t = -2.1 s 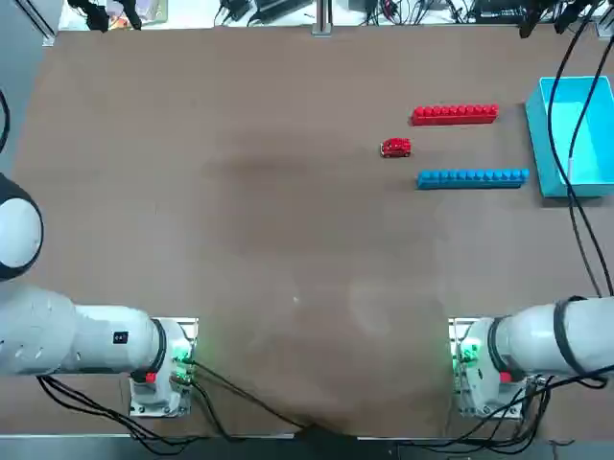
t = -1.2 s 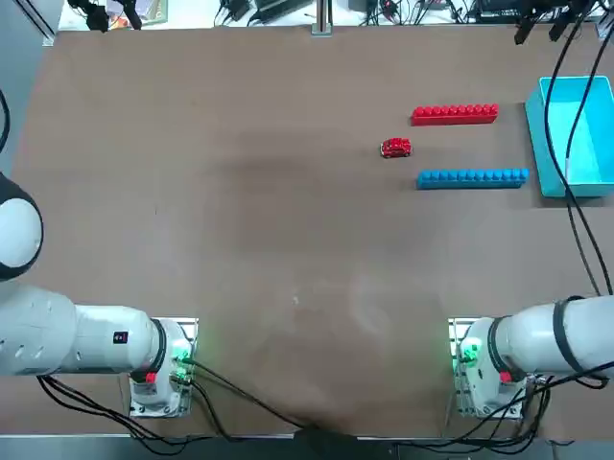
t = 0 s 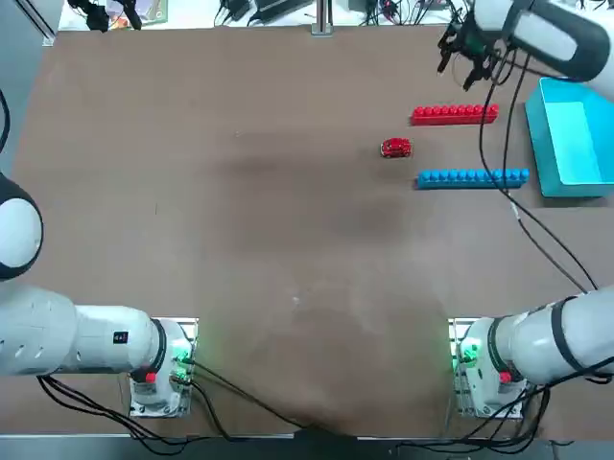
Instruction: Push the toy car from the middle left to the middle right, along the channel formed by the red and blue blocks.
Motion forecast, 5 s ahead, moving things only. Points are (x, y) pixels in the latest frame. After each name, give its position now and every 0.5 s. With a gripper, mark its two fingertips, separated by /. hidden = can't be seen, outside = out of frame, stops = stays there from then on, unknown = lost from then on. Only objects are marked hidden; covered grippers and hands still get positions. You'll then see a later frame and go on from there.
right gripper: (439, 72)/(465, 89) (427, 88)/(444, 111) (415, 103)/(426, 130) (409, 115)/(414, 141) (406, 122)/(410, 148) (403, 128)/(405, 155) (401, 132)/(404, 156) (401, 136)/(403, 156) (400, 139)/(402, 156) (398, 140)/(400, 157) (394, 141)/(395, 158)

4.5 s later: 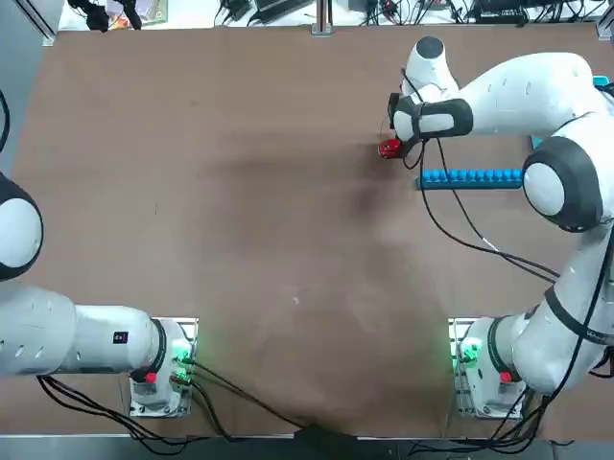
red toy car: (393, 149) (389, 149) (383, 150) (374, 150) (365, 150) (358, 150) (354, 150) (358, 150) (399, 149) (473, 143) (511, 139)
right gripper: (398, 140)/(400, 157) (394, 141)/(395, 158) (387, 141)/(389, 158) (379, 142)/(381, 159) (370, 142)/(372, 159) (363, 142)/(365, 159) (359, 142)/(360, 159) (357, 140)/(359, 159) (358, 127)/(360, 152) (370, 97)/(375, 124) (388, 71)/(399, 98)

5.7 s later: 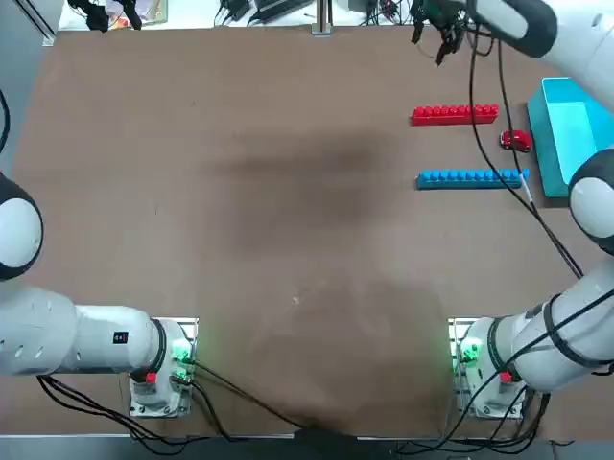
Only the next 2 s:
right gripper: (414, 42)/(437, 65) (451, 34)/(482, 43) (480, 23)/(514, 29) (513, 26)/(548, 24) (529, 25)/(564, 23)

